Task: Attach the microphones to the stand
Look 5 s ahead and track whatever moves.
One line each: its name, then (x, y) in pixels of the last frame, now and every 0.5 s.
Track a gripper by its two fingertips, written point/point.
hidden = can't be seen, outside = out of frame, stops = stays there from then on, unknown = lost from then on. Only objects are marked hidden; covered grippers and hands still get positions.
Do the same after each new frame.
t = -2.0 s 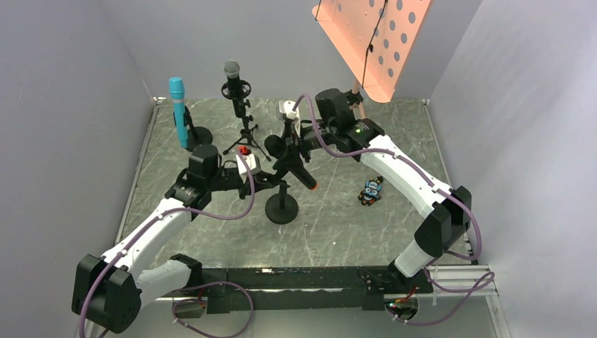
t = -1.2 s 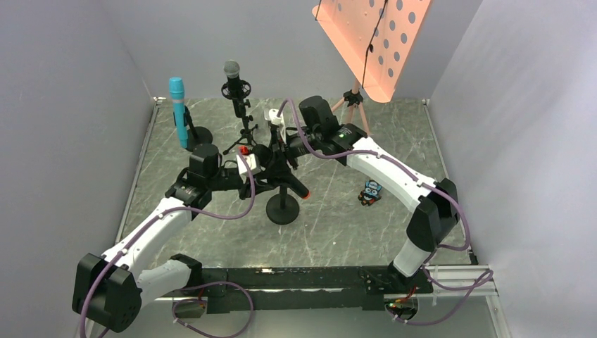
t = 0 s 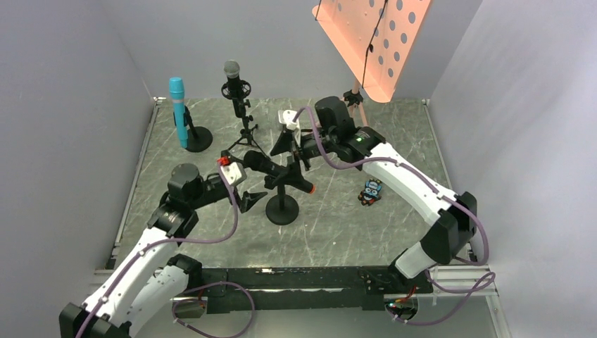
black microphone with orange end: (278, 172) (278, 172) (278, 172) (278, 172) (277, 171) (276, 170) (274, 154) (271, 137) (269, 119) (275, 92) (277, 91)
black round-base microphone stand: (282, 199) (282, 199) (282, 199) (282, 199) (282, 198) (282, 197) (280, 181) (279, 165) (277, 147) (279, 121) (279, 120)
robot's left gripper: (254, 165)/(267, 192) (246, 190)/(264, 208) (250, 176)/(269, 198) (251, 161)/(267, 189) (249, 185)/(266, 207) (245, 185)/(262, 205) (229, 176)/(251, 199) (211, 181)/(237, 200) (202, 180)/(230, 197) stops
robot's right gripper: (272, 183)/(270, 155) (309, 201)/(303, 170) (319, 206)/(313, 177) (317, 206)/(311, 177) (305, 201)/(302, 174) (282, 193)/(279, 167) (278, 187)/(276, 175) (274, 175)/(273, 163) (265, 131)/(269, 120) (271, 98)/(277, 89) (270, 103)/(278, 96)

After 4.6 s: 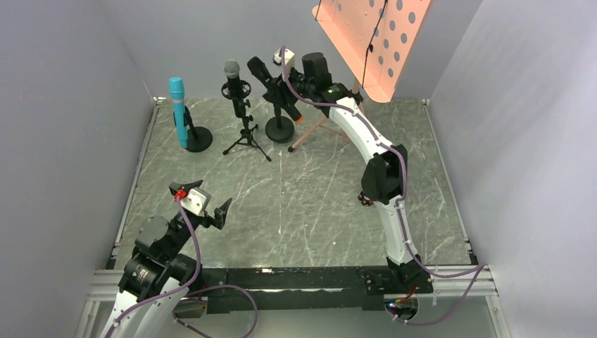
robot's left gripper: (203, 181)/(230, 197) (203, 181)/(231, 197) (203, 181)/(231, 197) (202, 181)/(230, 198) (205, 176)/(233, 189) (188, 159)/(219, 166) (186, 170)/(217, 178) (190, 169)/(220, 178) (194, 169)/(223, 179) stops
robot's right gripper: (269, 99)/(277, 91) (270, 103)/(278, 96) (268, 106)/(284, 89) (279, 105)/(293, 80) (317, 181)/(319, 149) (378, 161)/(406, 152) (403, 150)/(431, 158) (407, 151)/(436, 159) stops

